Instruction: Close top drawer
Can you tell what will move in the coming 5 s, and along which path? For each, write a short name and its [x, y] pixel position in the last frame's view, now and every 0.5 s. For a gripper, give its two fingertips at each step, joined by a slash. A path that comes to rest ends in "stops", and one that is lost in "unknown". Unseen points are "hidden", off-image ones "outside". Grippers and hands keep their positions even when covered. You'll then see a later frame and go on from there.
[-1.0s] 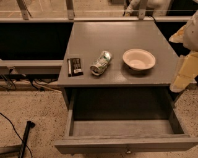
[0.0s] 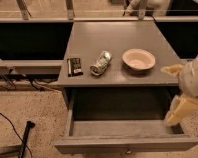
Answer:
gray wooden drawer: [124, 122] [124, 122] [124, 122] [124, 122] [124, 122] [124, 121] [123, 117] stops
robot gripper: [161, 70]/[166, 124] [159, 94]/[161, 146] [157, 100]/[159, 151] [153, 103]/[155, 150] [147, 110]/[148, 146] [141, 120]/[141, 140] [139, 125]/[138, 130] [139, 125]/[138, 130] [140, 125]/[139, 130] [142, 123]/[142, 128] [143, 128]/[143, 132]

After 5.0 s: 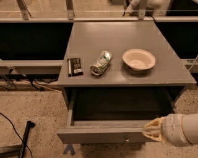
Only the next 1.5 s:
robot gripper: [143, 128]/[143, 132] [145, 137]/[144, 140] [145, 139]/[145, 143] [146, 139]/[145, 143]

